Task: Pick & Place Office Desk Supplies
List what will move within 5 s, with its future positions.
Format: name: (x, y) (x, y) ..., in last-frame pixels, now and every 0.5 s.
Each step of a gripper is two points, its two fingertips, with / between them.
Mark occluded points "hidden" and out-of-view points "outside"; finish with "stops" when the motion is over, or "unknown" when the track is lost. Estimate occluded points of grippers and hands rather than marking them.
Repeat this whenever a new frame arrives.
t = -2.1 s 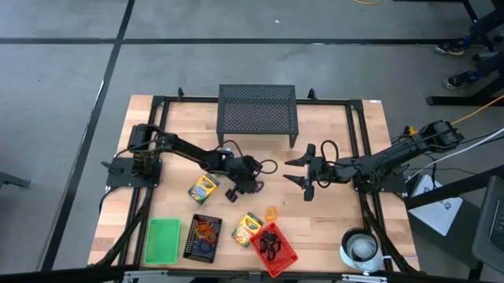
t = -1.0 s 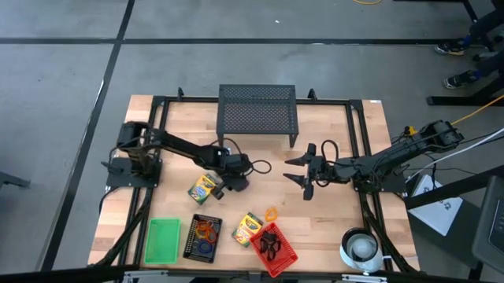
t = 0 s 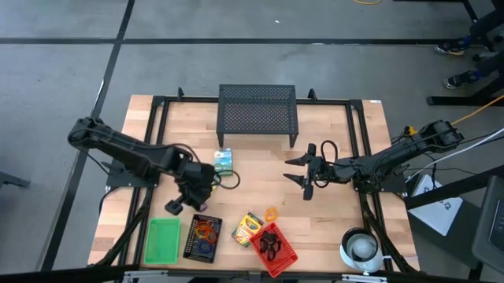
purple-handled scissors: (199, 205) (190, 218) (180, 229) (167, 230) (170, 230) (183, 224) (198, 224) (209, 226) (209, 227) stops
robot's left gripper: (199, 209)/(199, 209) (184, 224)/(184, 224) (178, 235)/(178, 235) (166, 235)/(166, 235) (168, 234)/(168, 234) (181, 225)/(181, 225) (201, 225)/(201, 225) (206, 229)/(206, 229) (207, 226)/(207, 227) (205, 224)/(203, 227) (206, 220)/(202, 228)

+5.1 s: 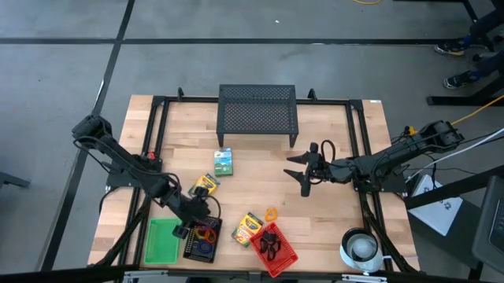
yellow-handled scissors: (270, 216) (270, 216) (270, 216) (270, 216) (270, 216) (270, 216) (270, 216) (270, 216) (270, 216) (269, 213) (265, 204)
robot's left gripper: (208, 217)/(204, 225) (228, 186)/(225, 194) (249, 171)/(247, 179) (265, 166)/(262, 173) (267, 183)/(265, 187) (276, 191)/(274, 197) (281, 200)/(278, 205) (279, 206)/(277, 211) (275, 206)/(272, 211) (271, 205)/(270, 205) (268, 194)/(267, 195)
robot's right gripper: (284, 170)/(287, 159) (289, 149)/(296, 140) (312, 127)/(324, 122) (312, 130)/(323, 125) (306, 129)/(315, 123) (301, 133)/(308, 126) (297, 136)/(304, 128) stops

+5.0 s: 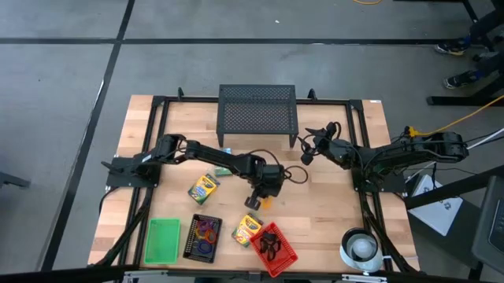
yellow-handled scissors: (265, 204) (260, 198) (245, 193) (225, 199) (211, 215) (207, 225) (206, 227) (209, 230) stops
robot's left gripper: (268, 194)/(267, 195) (265, 193)/(265, 193) (255, 180)/(255, 180) (232, 192)/(232, 192) (217, 207)/(217, 207) (211, 219)/(211, 219) (211, 220)/(211, 220) (212, 218)/(211, 225) (225, 195)/(225, 204) (227, 167)/(230, 176) (224, 153)/(227, 159)
robot's right gripper: (298, 137)/(305, 129) (299, 136)/(307, 128) (300, 135)/(308, 128) (301, 134)/(309, 127) (302, 133)/(309, 127) (304, 129)/(312, 124) stops

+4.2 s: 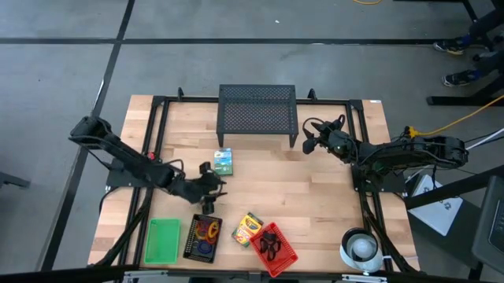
green and blue crayon box: (223, 162) (223, 162) (223, 162) (229, 164) (238, 168) (253, 173) (254, 187) (251, 193) stops
robot's left gripper: (227, 184)/(228, 193) (227, 156)/(231, 164) (224, 154)/(225, 157) (223, 157)/(223, 157) (236, 169)/(236, 169) (255, 181)/(255, 181) (246, 197)/(246, 197) (247, 205)/(247, 205) (252, 190)/(252, 195) (251, 195)/(251, 200) (251, 195)/(250, 200)
robot's right gripper: (303, 128)/(311, 123) (304, 127)/(312, 122) (304, 128)/(312, 123) (304, 127)/(312, 122) (303, 128)/(311, 123) (302, 129)/(310, 124) (302, 129)/(310, 124) (296, 139)/(302, 132) (295, 141)/(301, 135) (304, 144)/(312, 140) (299, 168)/(304, 164)

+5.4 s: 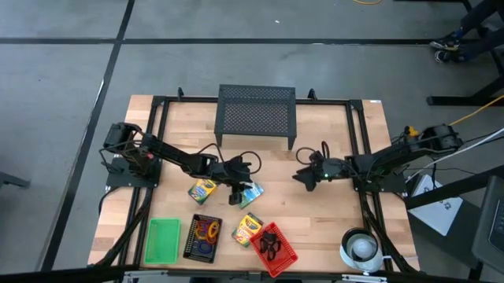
green and blue crayon box: (249, 195) (249, 195) (249, 194) (248, 194) (247, 195) (247, 197) (250, 178) (254, 177) (255, 189) (251, 197) (246, 197)
robot's left gripper: (251, 193)/(251, 198) (251, 193)/(251, 198) (250, 190)/(250, 195) (250, 188)/(250, 193) (249, 189)/(249, 194) (250, 182)/(250, 187) (251, 181)/(251, 186) (252, 175)/(252, 182) (249, 176)/(247, 187) (240, 183)/(236, 194) (236, 182)/(233, 192)
robot's right gripper: (293, 177)/(297, 172) (274, 187)/(277, 181) (264, 192)/(267, 186) (258, 194)/(261, 189) (258, 192)/(259, 189) (259, 188)/(259, 188) (261, 168)/(261, 168) (263, 174)/(263, 174) (263, 189)/(263, 189) (257, 196)/(257, 196) (253, 195)/(253, 195)

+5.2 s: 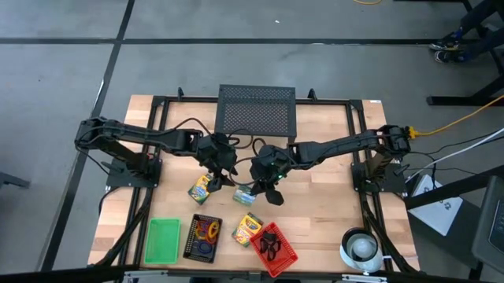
green and blue crayon box: (245, 196) (242, 196) (241, 186) (240, 176) (241, 178) (240, 176) (239, 175) (239, 173) (238, 165) stops
robot's left gripper: (236, 184)/(232, 194) (237, 183)/(234, 193) (237, 181)/(234, 193) (236, 179)/(232, 190) (233, 168)/(231, 179) (237, 171)/(234, 182) (236, 173)/(233, 184) (236, 172)/(233, 183) (236, 163)/(234, 172) (235, 166)/(235, 168) (232, 166)/(232, 169)
robot's right gripper: (250, 195)/(250, 195) (247, 194)/(247, 194) (243, 186)/(243, 186) (246, 177)/(246, 177) (247, 176)/(247, 176) (247, 173)/(247, 173) (248, 170)/(248, 170) (247, 165)/(247, 165) (244, 163)/(244, 163) (244, 163)/(244, 163) (247, 166)/(245, 159)

